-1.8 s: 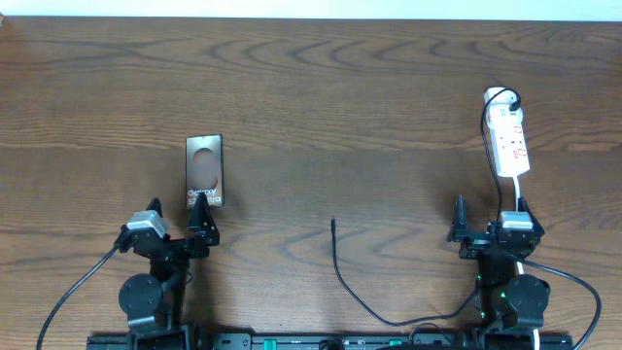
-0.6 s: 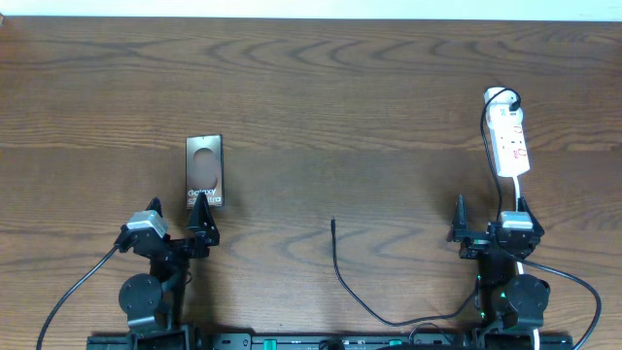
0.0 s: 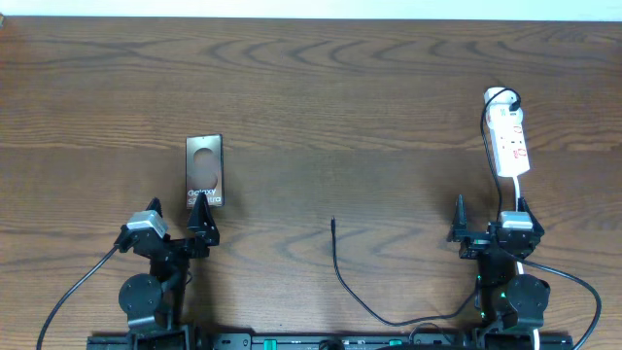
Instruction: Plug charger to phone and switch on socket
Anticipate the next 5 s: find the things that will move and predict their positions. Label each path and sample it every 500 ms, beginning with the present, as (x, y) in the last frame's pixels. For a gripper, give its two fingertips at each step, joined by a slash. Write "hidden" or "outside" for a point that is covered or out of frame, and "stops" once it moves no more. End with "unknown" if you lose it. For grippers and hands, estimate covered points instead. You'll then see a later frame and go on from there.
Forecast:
robot's left gripper: (163, 201)/(205, 196) (163, 201)/(205, 196) (163, 201)/(205, 196) (163, 201)/(205, 196) (163, 200)/(206, 197) (158, 191)/(206, 191) (147, 144)/(196, 143) (144, 114)/(191, 108) (144, 123)/(190, 118) (144, 123)/(193, 118) (156, 122)/(205, 119)

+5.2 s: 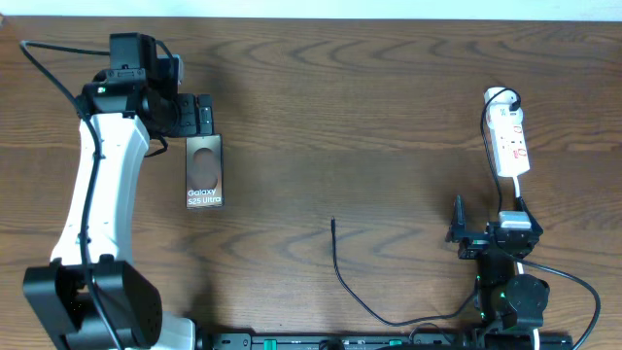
robot's left gripper: (162, 123)/(210, 120) (175, 146)/(219, 143) (178, 157)/(222, 153) (181, 171)/(224, 168) (183, 177)/(225, 174) stops

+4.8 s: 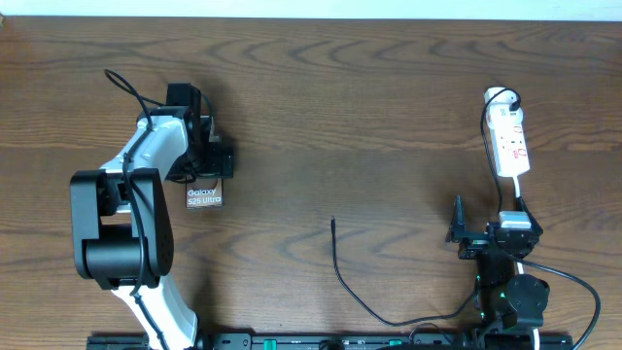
Galaxy smartphone: (204, 171) (204, 171) (204, 171) (203, 170) (203, 170) (203, 170) (203, 170) (203, 170) (203, 169) (206, 155) (218, 142)
robot's left gripper: (185, 175)/(227, 174) (187, 175)/(226, 174) (189, 175)/(224, 174) (190, 175)/(223, 174) (190, 175)/(223, 174) (191, 175)/(222, 174) (191, 175)/(222, 174) (191, 175)/(222, 174) (191, 173)/(221, 173) (188, 158)/(220, 158) (209, 144)/(238, 138)

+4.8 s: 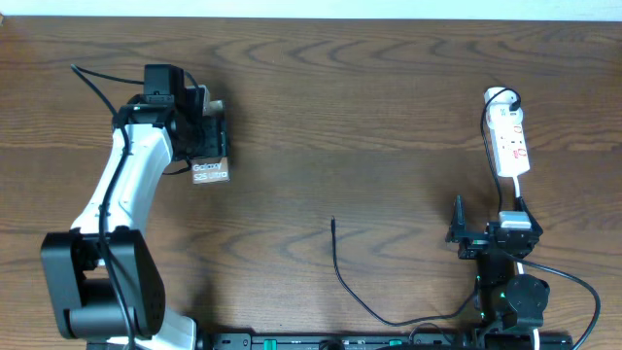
Galaxy smartphone: (208, 142) (233, 141) (255, 140) (266, 140) (278, 140) (278, 140) (278, 140) (278, 140) (278, 140) (277, 140) (269, 147)
robot's left gripper: (198, 146)/(229, 144) (227, 148)/(252, 131) (261, 152)/(270, 120) (277, 152)/(279, 114) (278, 151)/(280, 114) (278, 151)/(280, 114) (279, 151)/(281, 113) (279, 151)/(281, 113) (279, 151)/(280, 113) (278, 151)/(280, 114) (264, 157)/(270, 121)
robot's right gripper: (460, 198)/(516, 199) (460, 198)/(516, 199) (460, 198)/(516, 199) (460, 198)/(516, 199) (460, 198)/(516, 199) (460, 198)/(516, 199) (460, 198)/(516, 199) (459, 198)/(515, 199) (450, 196)/(505, 192) (462, 179)/(522, 172) (394, 148)/(421, 133)

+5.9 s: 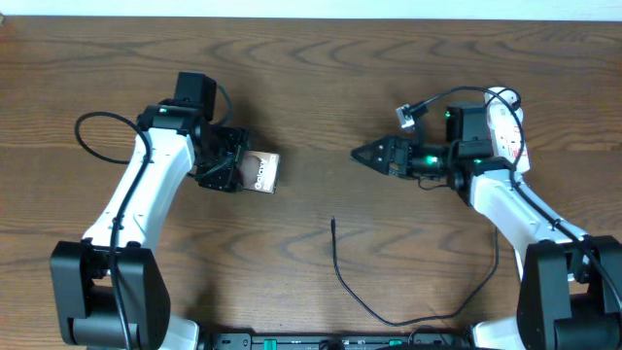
Galaxy smartphone: (247, 170) (261, 172) (275, 173) (289, 174) (300, 179) stops
robot's left gripper: (240, 184)/(249, 152) (255, 189)/(265, 156) (272, 192)/(280, 160) (285, 189)/(293, 156) (298, 196)/(307, 162) stops
robot's right gripper: (353, 153)/(370, 159) (315, 154)/(339, 166) (298, 160)/(324, 172) (295, 160)/(322, 174) (298, 163)/(320, 175) (289, 171)/(312, 180) (293, 173)/(308, 178) (295, 174)/(306, 177) (298, 175)/(304, 177) stops

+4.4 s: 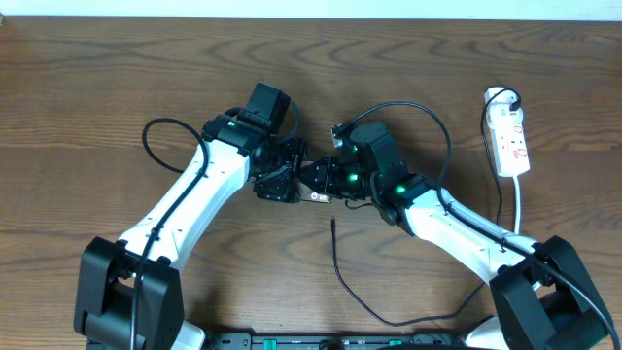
Galaxy smartphone: (298, 181) (297, 181) (297, 181) (297, 182) (305, 178) (326, 166) (348, 146) (354, 127) (338, 115) (316, 114) (301, 127)
robot's left gripper: (298, 197)/(306, 163) (298, 197)/(306, 163) (298, 197)/(306, 163) (300, 204)/(313, 162) (300, 204)/(319, 163) (279, 185)/(302, 149) (266, 158)/(291, 129) (291, 140)/(302, 110) (295, 127)/(293, 92) (291, 124)/(287, 87) (287, 120)/(285, 85)
robot's right gripper: (299, 175)/(304, 176) (300, 175)/(302, 176) (301, 176)/(301, 176) (301, 177)/(302, 177) (305, 179)/(306, 179) (333, 160)/(334, 160) (358, 139)/(358, 139) (363, 121)/(363, 121) (352, 113)/(352, 114) (326, 111)/(326, 111) (305, 122)/(305, 123)

